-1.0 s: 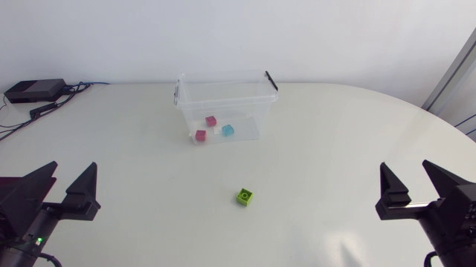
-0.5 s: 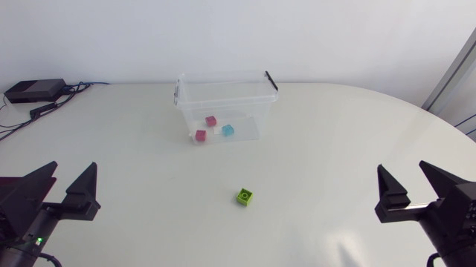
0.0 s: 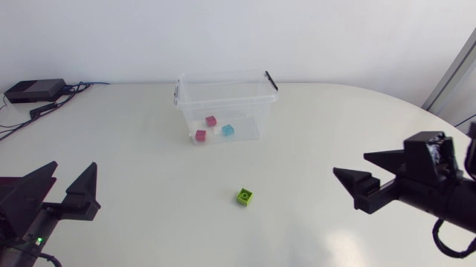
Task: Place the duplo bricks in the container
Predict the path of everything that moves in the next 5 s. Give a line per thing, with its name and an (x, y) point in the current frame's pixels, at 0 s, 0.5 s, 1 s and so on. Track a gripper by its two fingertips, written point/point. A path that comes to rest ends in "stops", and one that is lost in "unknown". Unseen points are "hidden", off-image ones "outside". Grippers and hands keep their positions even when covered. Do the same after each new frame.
green duplo brick: (245, 197) (245, 197) (245, 197) (245, 197) (245, 197) hidden hidden hidden (245, 198) hidden (268, 98)
robot's right gripper: (331, 174)/(363, 160) (287, 201)/(309, 178) (261, 207)/(279, 183) (240, 206)/(257, 183) (239, 209)/(255, 186) (237, 208)/(253, 187) (237, 209)/(254, 188) (241, 212)/(254, 197) (241, 204)/(247, 197) (247, 179)/(255, 172) (260, 111)/(271, 106)

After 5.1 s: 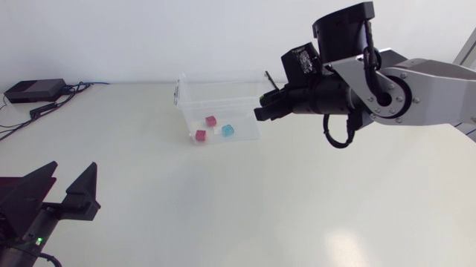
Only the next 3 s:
green duplo brick: (268, 98) hidden hidden (235, 132) (240, 133) stops
robot's right gripper: (260, 107)/(271, 102) (252, 87)/(263, 83) (234, 74)/(244, 72) (227, 88)/(250, 81) (252, 60)/(284, 53) (293, 78)/(331, 70) (329, 130)/(371, 118)

